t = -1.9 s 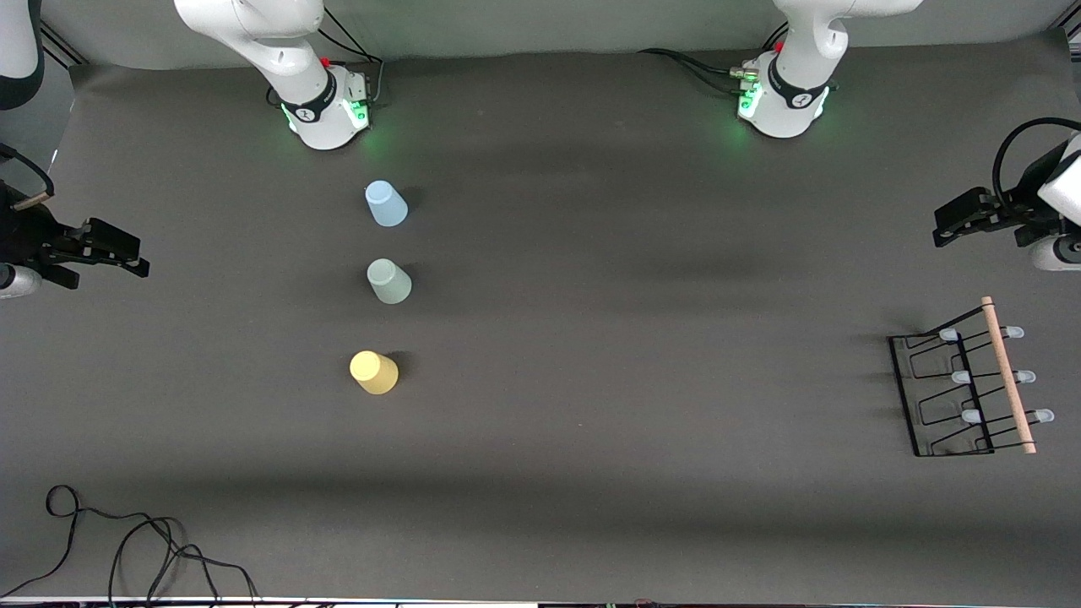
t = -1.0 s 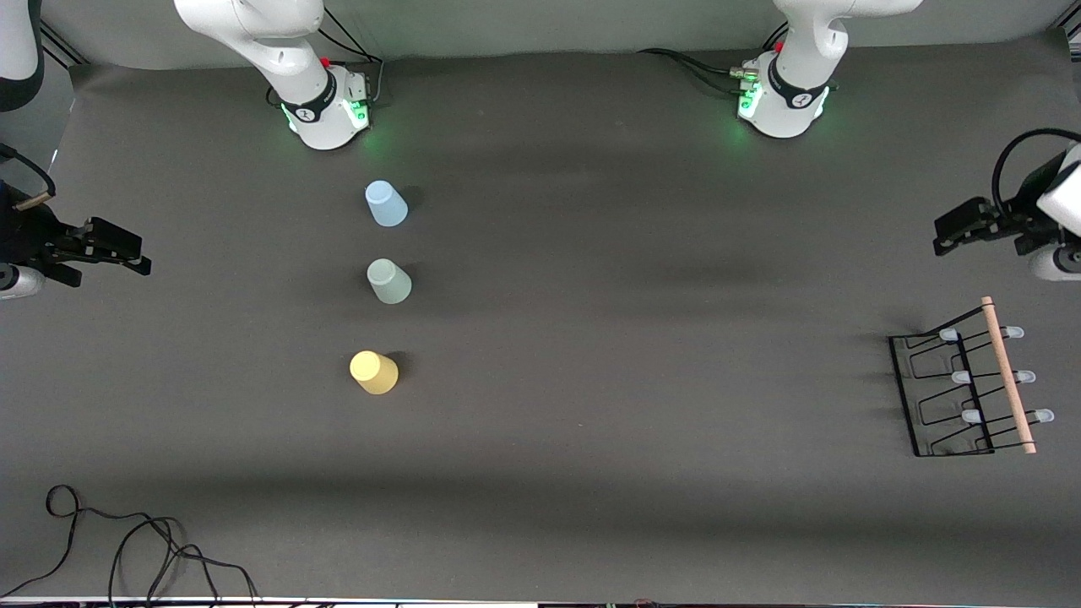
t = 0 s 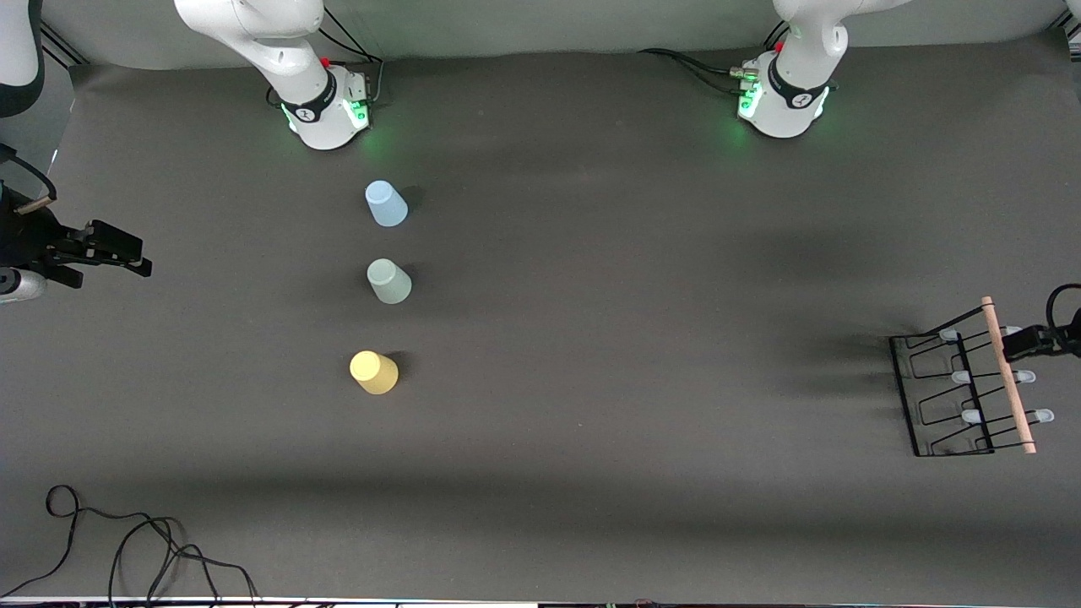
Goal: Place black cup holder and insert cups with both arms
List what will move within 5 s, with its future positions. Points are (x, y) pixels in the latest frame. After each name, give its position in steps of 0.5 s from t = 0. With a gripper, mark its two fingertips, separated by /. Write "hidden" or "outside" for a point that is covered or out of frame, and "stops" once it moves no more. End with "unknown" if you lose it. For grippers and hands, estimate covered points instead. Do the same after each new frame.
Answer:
black wire cup holder with wooden handle: (968, 383) (968, 383) (968, 383) (968, 383) (968, 382) (950, 373) (824, 340) (705, 309) (606, 286) (558, 277) (550, 279)
robot's left gripper: (1009, 356)/(1079, 354) (1006, 378)/(1069, 373) (980, 387)/(1038, 383) (981, 388)/(1027, 385) (999, 385)/(1009, 386) (993, 375)/(1004, 377) (878, 341)/(889, 342) (683, 294)/(694, 295) (578, 257)/(588, 257) (553, 271)/(562, 271) (542, 274)/(550, 273)

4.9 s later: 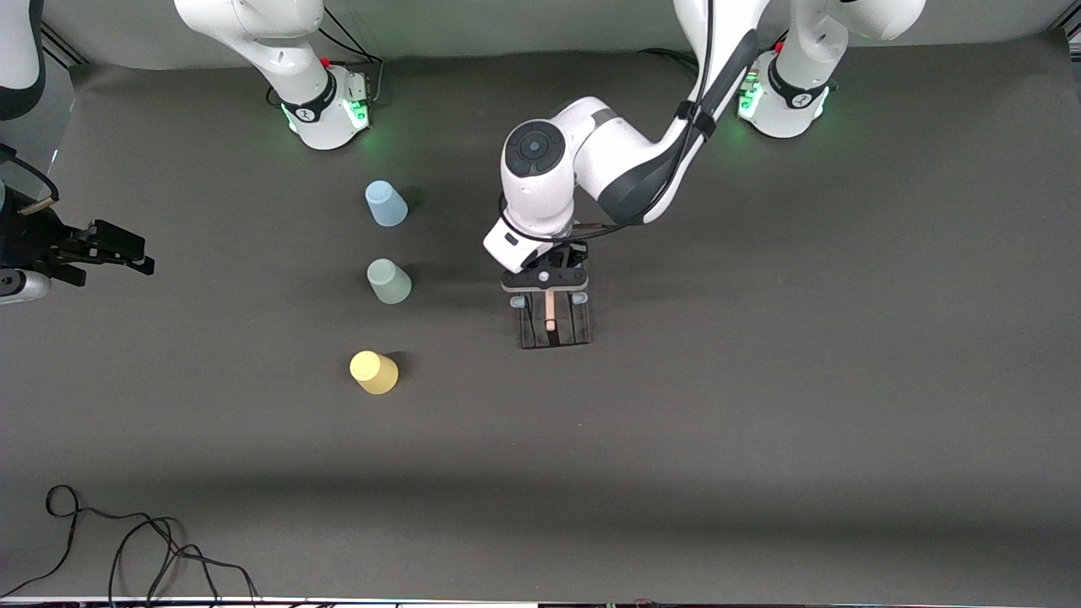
pale green cup: (389, 280) (389, 280) (389, 280) (389, 280) (389, 280) (389, 280) (389, 280) (388, 281) (385, 275) (382, 258) (434, 235)
robot's left gripper: (543, 273)/(552, 273) (539, 273)/(548, 273) (518, 275)/(557, 273) (574, 293)/(632, 286) (756, 310)/(821, 302) (870, 281)/(944, 279) (908, 260)/(976, 263) (917, 276)/(989, 279) (920, 279)/(993, 281) (920, 271)/(992, 273) (921, 267)/(994, 269)
robot's right gripper: (87, 279)/(150, 269) (99, 278)/(160, 267) (112, 274)/(173, 264) (187, 260)/(246, 255) (264, 262)/(318, 260) (322, 268)/(369, 267) (349, 278)/(392, 278) (361, 283)/(400, 283) (364, 279)/(393, 279) (360, 258)/(392, 259) (426, 217)/(460, 221)

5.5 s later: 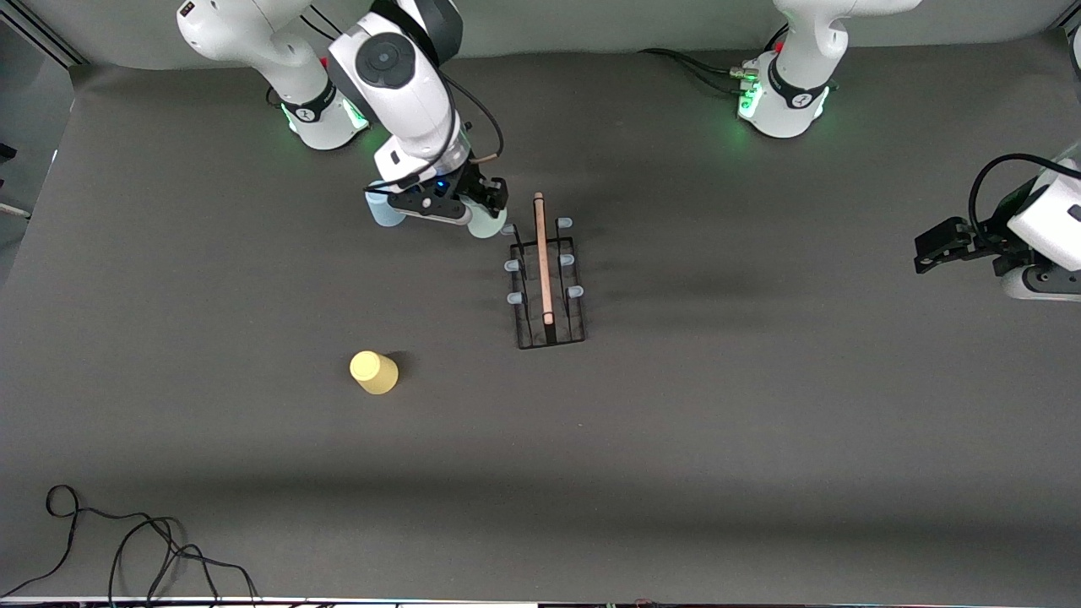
pale green cup: (483, 213) (508, 224) (512, 232) stops
yellow cup: (373, 372) (373, 372) (373, 372) (373, 372) (373, 372) (373, 372) (373, 372) (373, 372) (376, 367) (400, 345) (471, 295)
robot's right gripper: (462, 208)/(494, 214) (493, 217)/(524, 224) (489, 223)/(528, 232) (479, 236)/(524, 246) (391, 296)/(442, 300) (301, 359)/(351, 358) (325, 369)/(370, 369) (343, 370)/(386, 370) (354, 374)/(384, 374) (365, 346)/(398, 347) (452, 287)/(486, 293)

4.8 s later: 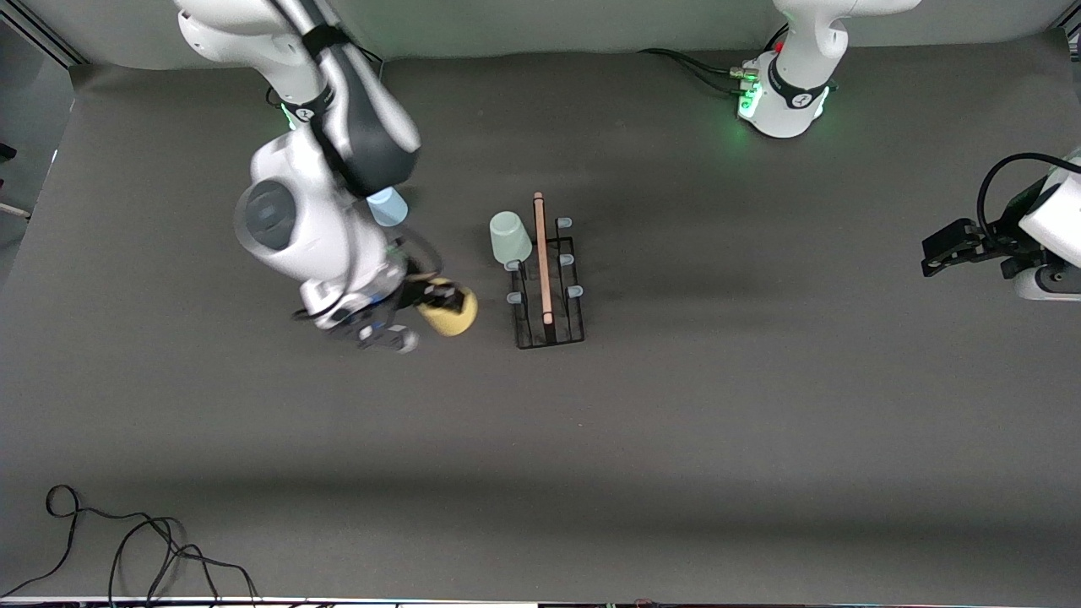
yellow cup: (446, 307) (496, 293) (510, 297) (516, 302) stops
robot's right gripper: (423, 304)/(457, 309) (478, 280)/(512, 288) (489, 294)/(522, 302) (491, 294)/(534, 305) (425, 297)/(478, 309) (242, 268)/(305, 270) (140, 273)/(206, 269) (142, 275)/(209, 271) (145, 285)/(210, 279) (136, 277)/(201, 268) (127, 272)/(192, 264)

